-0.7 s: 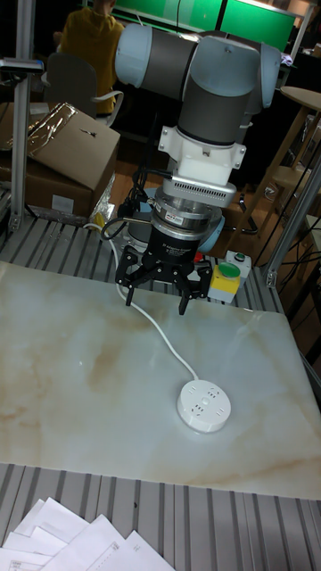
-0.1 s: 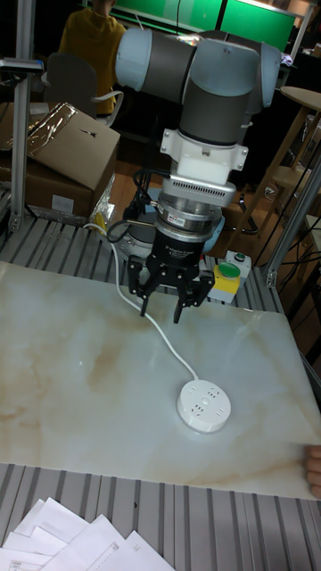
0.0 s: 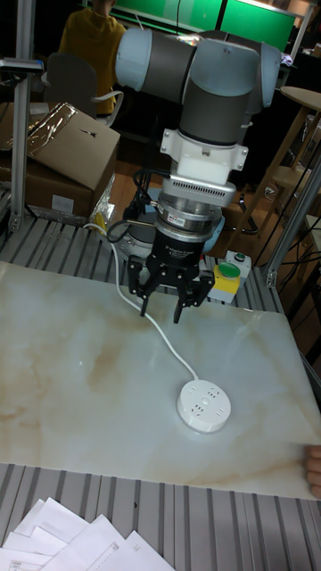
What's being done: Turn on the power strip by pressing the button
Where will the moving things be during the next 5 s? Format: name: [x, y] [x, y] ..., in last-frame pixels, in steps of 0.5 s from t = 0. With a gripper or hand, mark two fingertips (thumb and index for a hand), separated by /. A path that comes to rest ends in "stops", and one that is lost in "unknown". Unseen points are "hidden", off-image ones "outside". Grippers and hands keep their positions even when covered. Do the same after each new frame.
round white power strip: [204, 406] [204, 406] [204, 406] [188, 400] [173, 395] [162, 393] [150, 393] [138, 394] [132, 393] [128, 392] [128, 394]
black two-finger gripper: [142, 316]/[176, 323] [169, 329]/[186, 333] [190, 340]/[194, 341] [197, 351]/[202, 352] [205, 362]/[210, 364] [199, 368]/[204, 369] [177, 370]/[181, 371] [154, 373]/[158, 373] [139, 378]/[143, 378] [126, 384]/[130, 383] [117, 389]/[121, 388]
human hand on the left: outside outside outside outside [195, 384]/[177, 370] [195, 385]/[177, 372] [196, 388]/[177, 378] [196, 391]/[176, 384] [183, 388]/[166, 380] [165, 384]/[153, 374] [151, 380]/[143, 370]
human hand on the right: [319, 448]/[309, 451] [319, 449]/[310, 452] [319, 449]/[310, 452] [319, 449]/[310, 452] [319, 448]/[309, 452] [307, 434]/[298, 439] [277, 399]/[270, 408] [247, 364]/[243, 377] [241, 360]/[236, 372] [242, 364]/[234, 373] [242, 367]/[233, 373]

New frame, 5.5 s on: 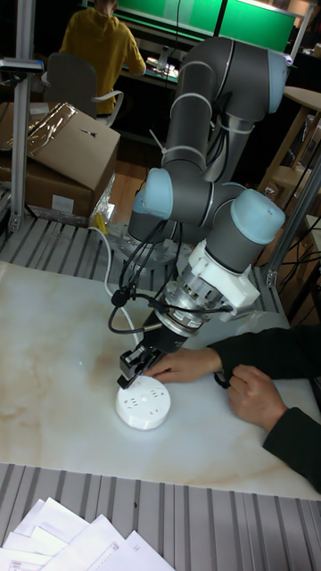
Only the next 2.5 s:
round white power strip: [143, 402] [138, 404] [132, 407] [128, 409] stops
black two-finger gripper: [123, 388]/[126, 387] [125, 394]/[128, 393] [127, 401]/[131, 400] [131, 401]/[135, 400] [137, 390]/[140, 389] [142, 378]/[146, 378]
human hand on the left: [152, 377]/[144, 373] [149, 379]/[139, 374] [144, 382]/[133, 376] [142, 383]/[129, 377] stops

